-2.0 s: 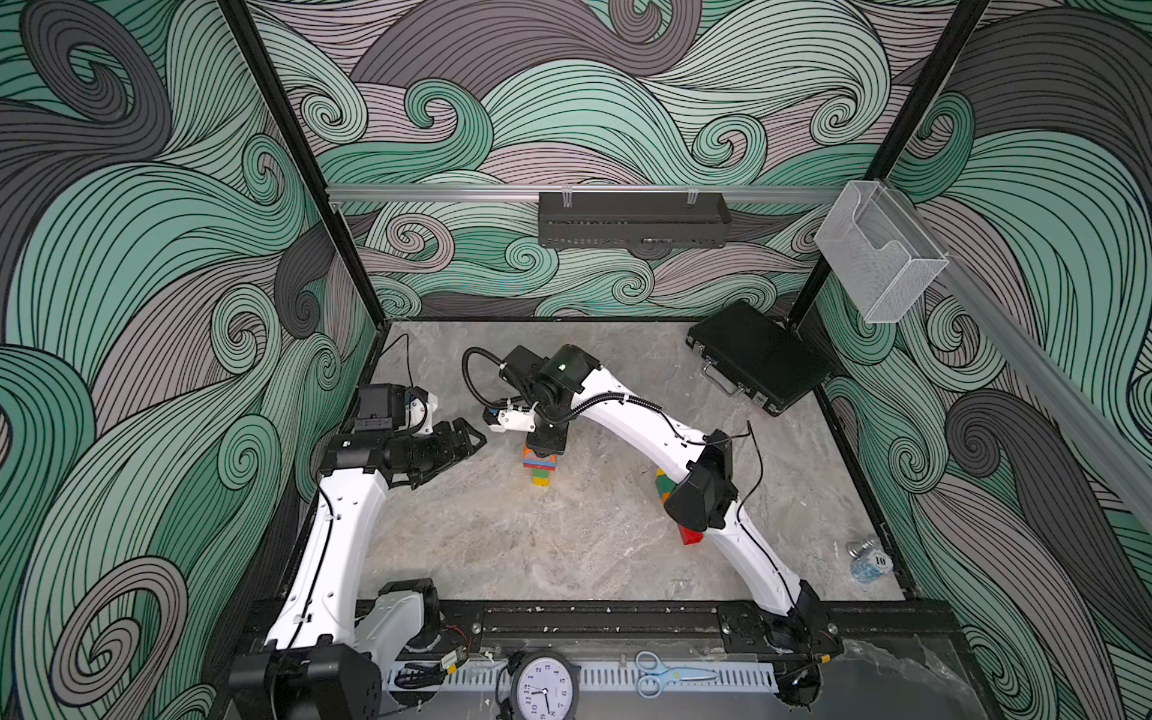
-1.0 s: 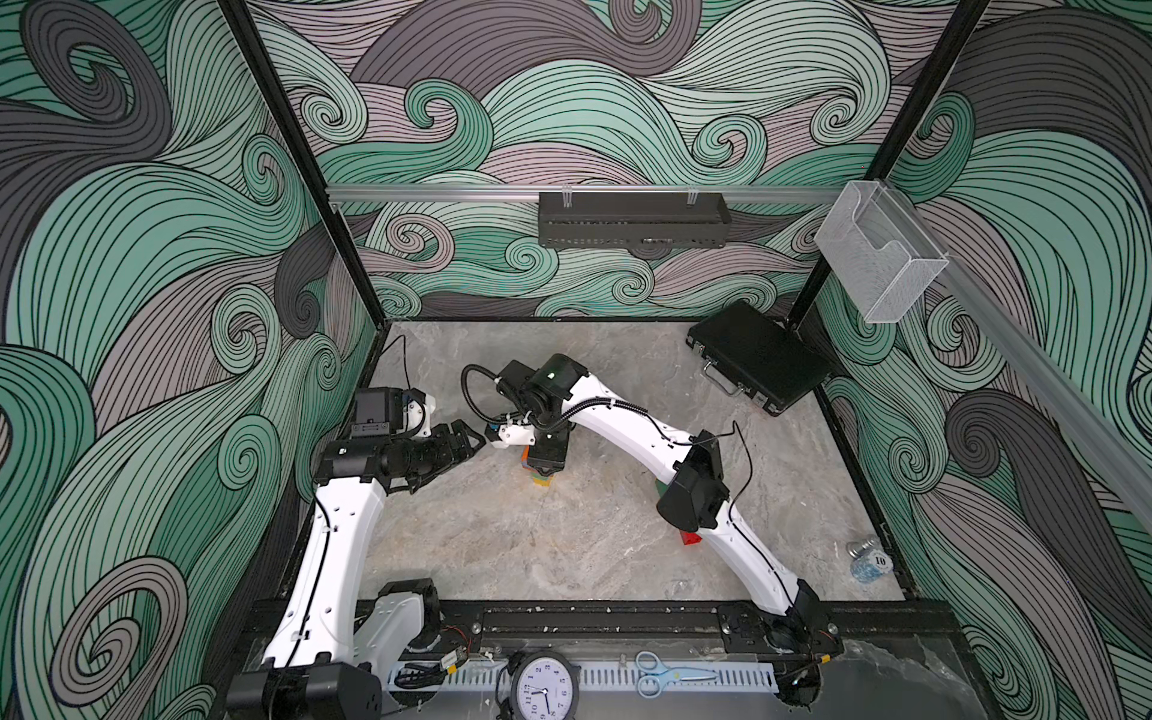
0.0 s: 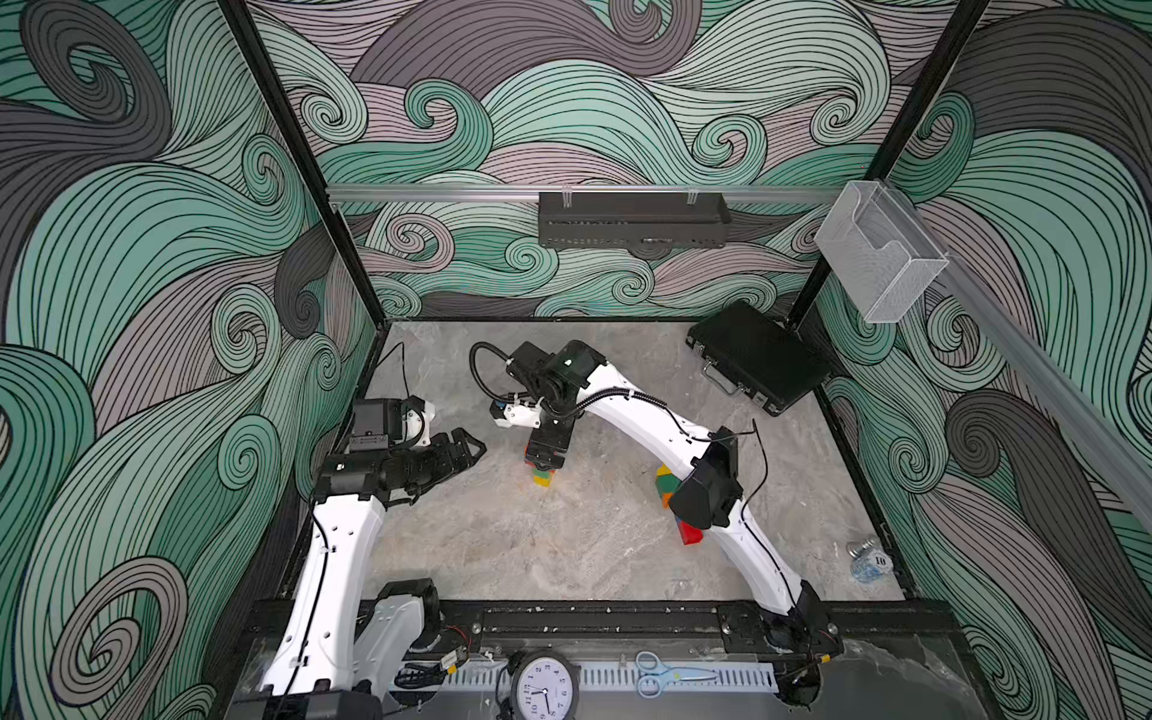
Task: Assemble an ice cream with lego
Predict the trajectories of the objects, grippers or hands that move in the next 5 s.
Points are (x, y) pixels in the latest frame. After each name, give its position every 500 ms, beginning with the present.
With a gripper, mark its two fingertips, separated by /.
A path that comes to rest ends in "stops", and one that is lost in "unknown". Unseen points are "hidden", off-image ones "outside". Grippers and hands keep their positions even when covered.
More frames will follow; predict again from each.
lego ice cream with orange dome: (540, 459) (540, 459) (540, 459) (540, 459) (540, 459) (540, 459) (540, 459) (539, 459) (537, 459) (535, 436) (532, 459)
robot's left gripper: (451, 467)/(485, 448) (466, 467)/(510, 464) (501, 464)/(546, 480) (511, 462)/(553, 480) (512, 461)/(555, 474) (515, 458)/(557, 469) (518, 455)/(558, 466) (520, 453)/(554, 462) (523, 454)/(549, 461) (521, 430)/(550, 436) (516, 454)/(547, 457)
robot's right gripper: (542, 467)/(554, 426) (575, 449)/(595, 410) (606, 447)/(633, 413) (619, 436)/(646, 403) (618, 431)/(645, 400) (617, 429)/(644, 398) (617, 429)/(645, 397) (617, 427)/(645, 395) (617, 427)/(644, 396) (617, 434)/(644, 405) (626, 452)/(653, 425)

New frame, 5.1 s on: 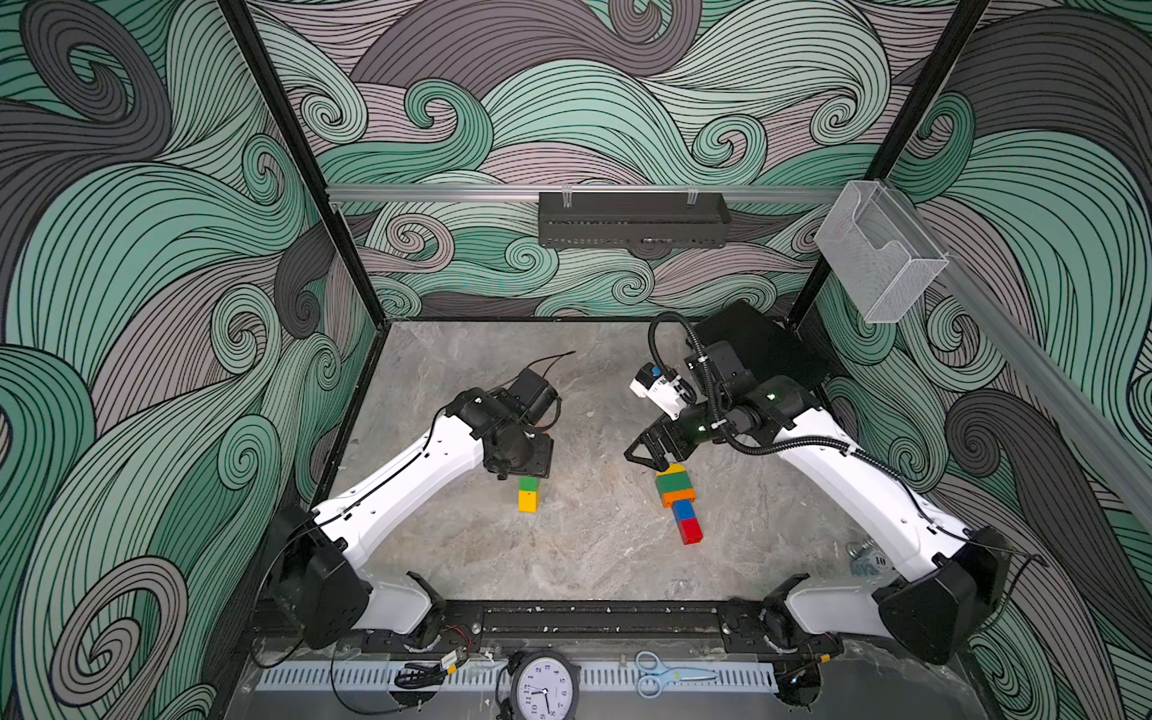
lego ice cream with orange dome: (531, 468) (534, 483) (538, 497) (539, 506) (540, 512) stops
robot's left gripper: (515, 464)/(546, 467) (515, 491)/(546, 494) (525, 498)/(554, 501) (526, 505)/(555, 509) (526, 513)/(554, 517) (524, 516)/(553, 521) (524, 515)/(554, 520) (519, 513)/(560, 520) (513, 451)/(559, 461) (456, 410)/(504, 413) (424, 399)/(471, 396)
robot's right gripper: (627, 456)/(654, 430) (631, 458)/(658, 433) (634, 462)/(661, 437) (634, 462)/(662, 437) (635, 462)/(663, 437) (636, 464)/(664, 440) (636, 465)/(664, 442) (639, 465)/(667, 441) (653, 448)/(685, 431) (682, 426)/(720, 417) (698, 422)/(739, 414)

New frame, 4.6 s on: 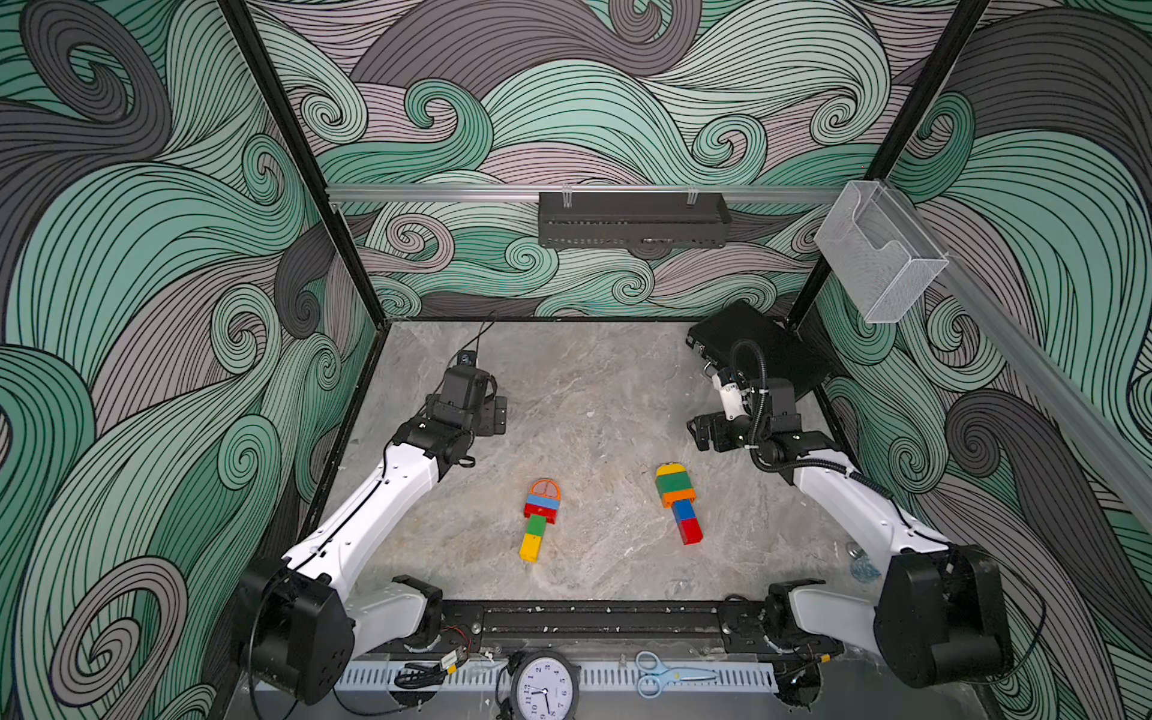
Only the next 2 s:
robot's left gripper: (447, 403)/(495, 404) (422, 396)/(468, 393) (415, 413)/(461, 408) stops

